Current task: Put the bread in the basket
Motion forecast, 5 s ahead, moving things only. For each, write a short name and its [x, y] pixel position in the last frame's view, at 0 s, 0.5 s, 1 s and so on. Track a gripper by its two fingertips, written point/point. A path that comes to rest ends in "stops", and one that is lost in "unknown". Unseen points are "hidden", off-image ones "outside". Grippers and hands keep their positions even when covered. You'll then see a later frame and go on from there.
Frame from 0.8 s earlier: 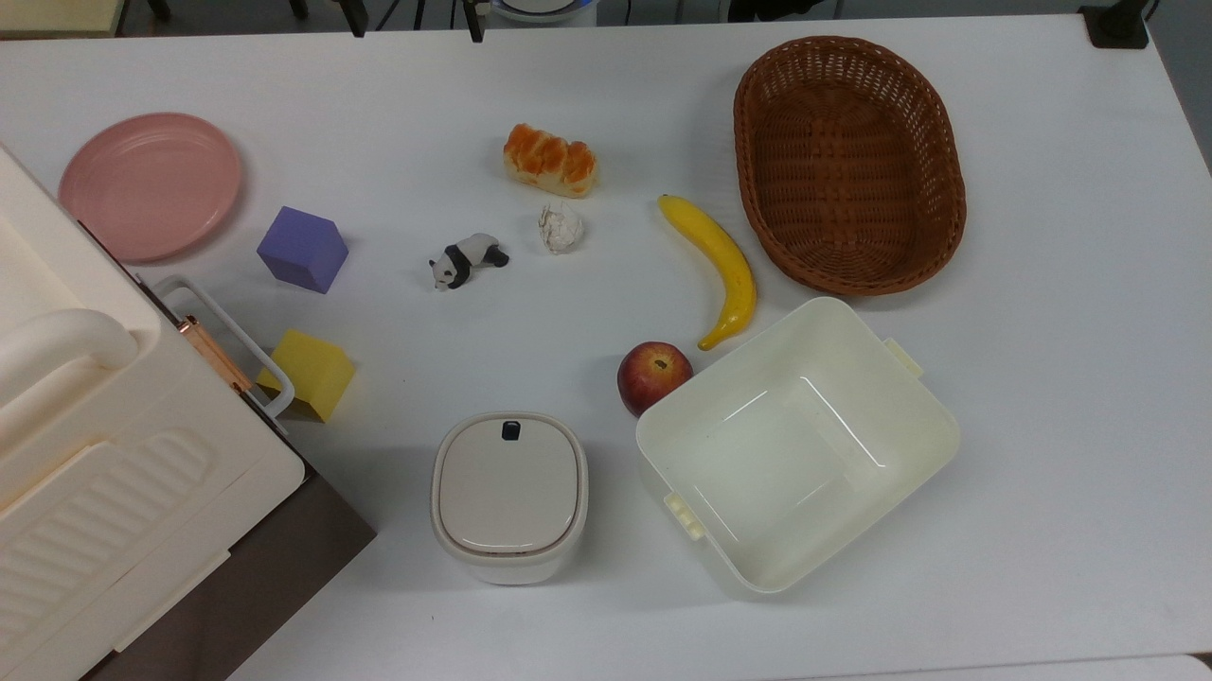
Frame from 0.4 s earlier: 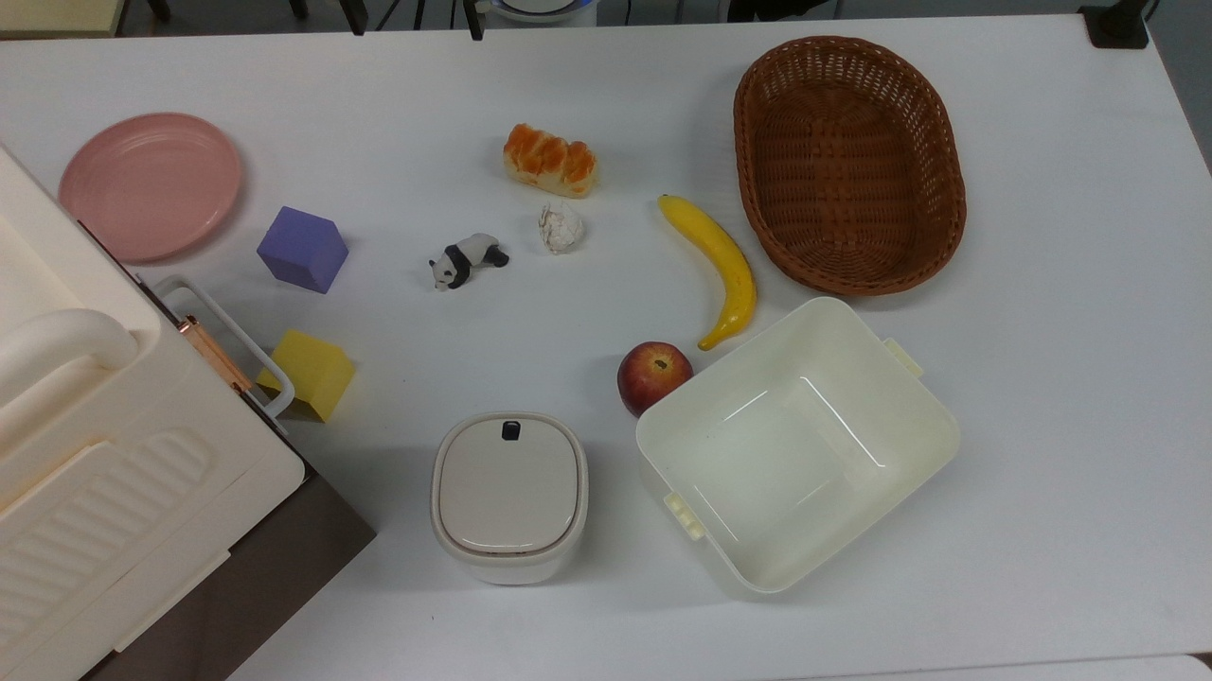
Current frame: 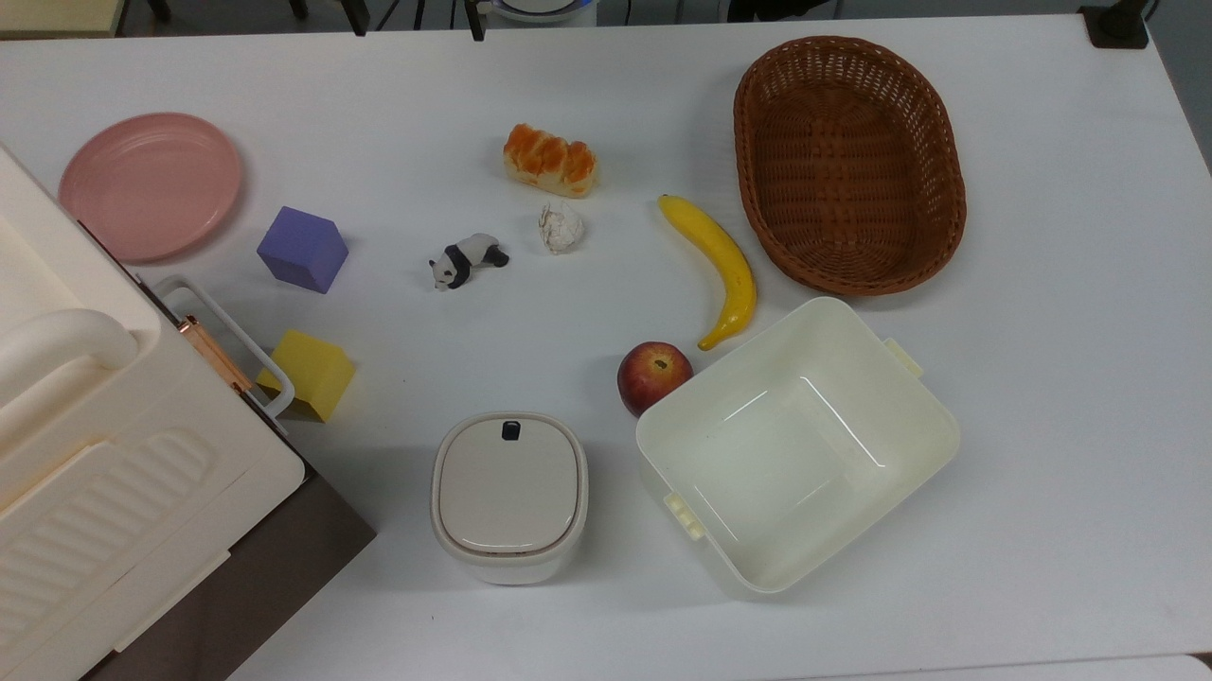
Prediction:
gripper: [367, 23]/[473, 29] [381, 37]/[488, 32] [455, 43]/[548, 16] [479, 55]/[567, 25] [501, 101]/[564, 54] [488, 125]/[520, 59] [516, 167]/[545, 105] [532, 165]/[559, 102] [546, 197]/[574, 139] [544, 197]/[564, 154] [551, 188]/[557, 177]

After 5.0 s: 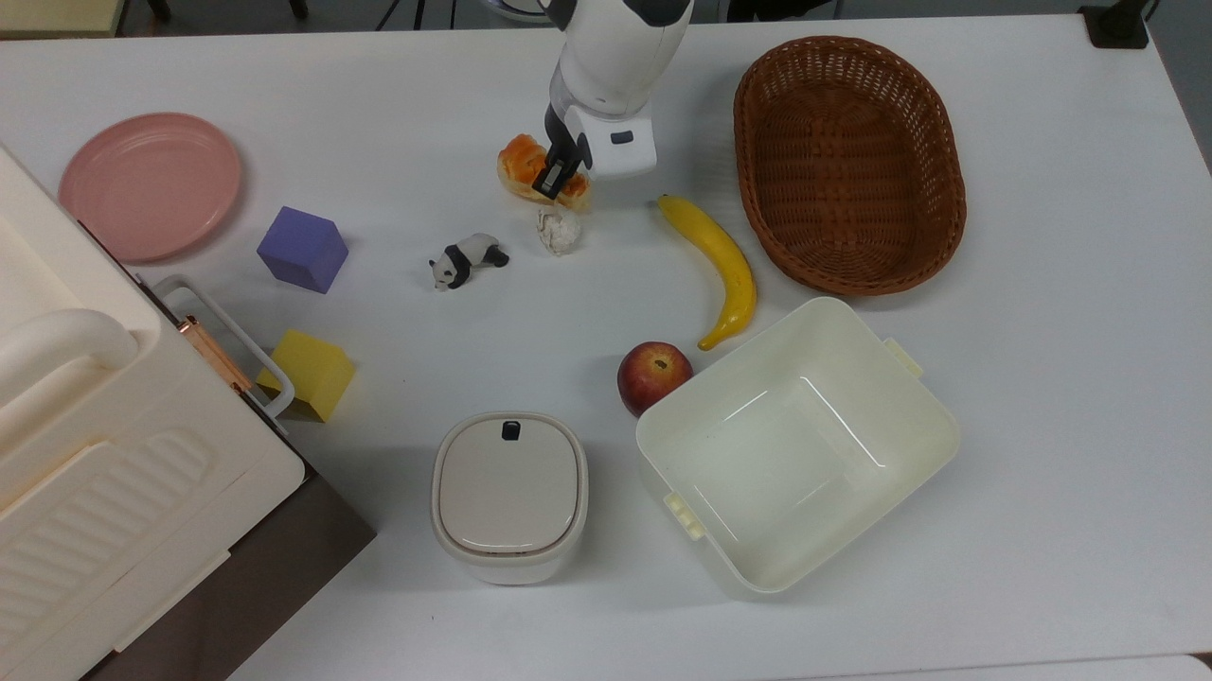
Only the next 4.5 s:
golden bread roll: [543, 174] [607, 170] [689, 152] [776, 136] [819, 154] [849, 173] [892, 162] stops
gripper: [551, 188]/[557, 177] [594, 185]/[603, 176] [689, 164]/[701, 156] [787, 140]/[799, 132] [831, 169]/[842, 160] [818, 187]/[867, 152] [801, 182]/[861, 148] [568, 75]/[665, 71] outside outside/[500, 8]

